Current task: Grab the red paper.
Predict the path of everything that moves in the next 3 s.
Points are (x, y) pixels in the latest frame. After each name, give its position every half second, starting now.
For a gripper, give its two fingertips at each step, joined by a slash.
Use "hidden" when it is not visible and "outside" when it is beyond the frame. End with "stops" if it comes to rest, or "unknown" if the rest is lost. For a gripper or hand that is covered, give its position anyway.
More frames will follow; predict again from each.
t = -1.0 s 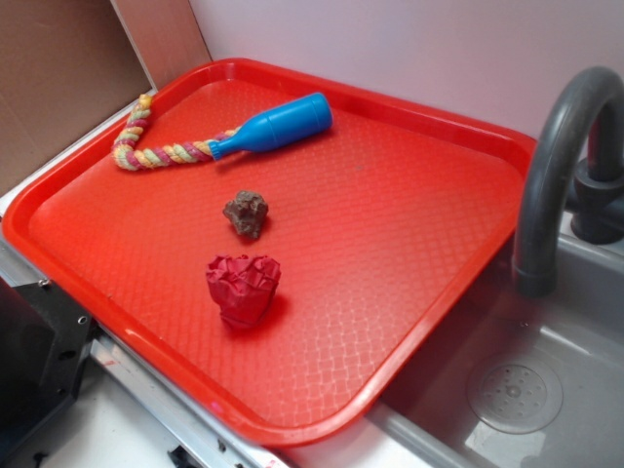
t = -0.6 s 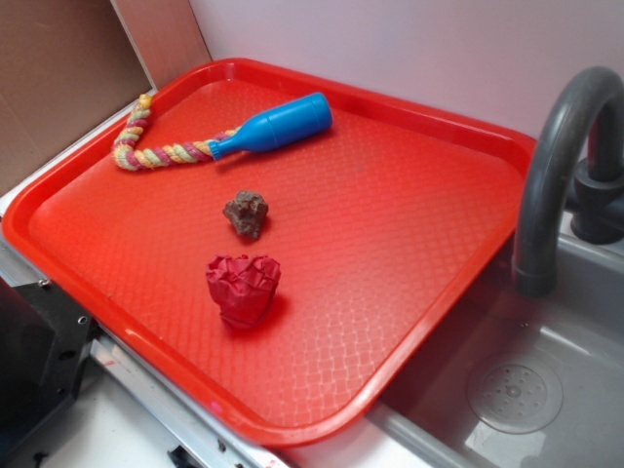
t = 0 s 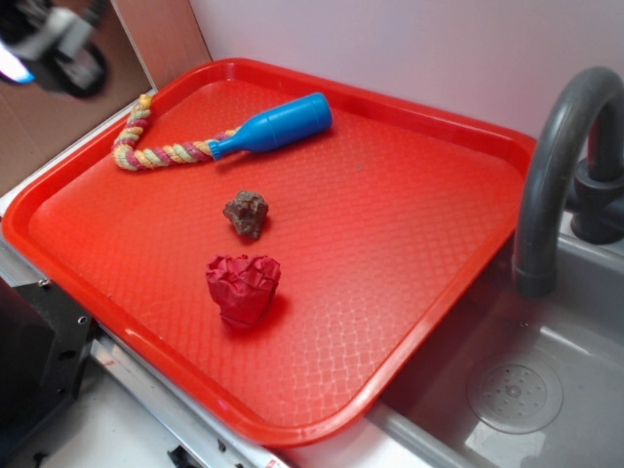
crumpled red paper: (243, 289) (243, 289) (243, 289) (238, 304) (237, 312) (213, 256) (187, 199)
robot's right gripper: (53, 82)/(105, 92) (174, 186)/(234, 196) (221, 260)/(280, 286) (229, 304)/(286, 337) (236, 305)/(288, 332) (217, 277)/(271, 298) (147, 134)/(197, 138)

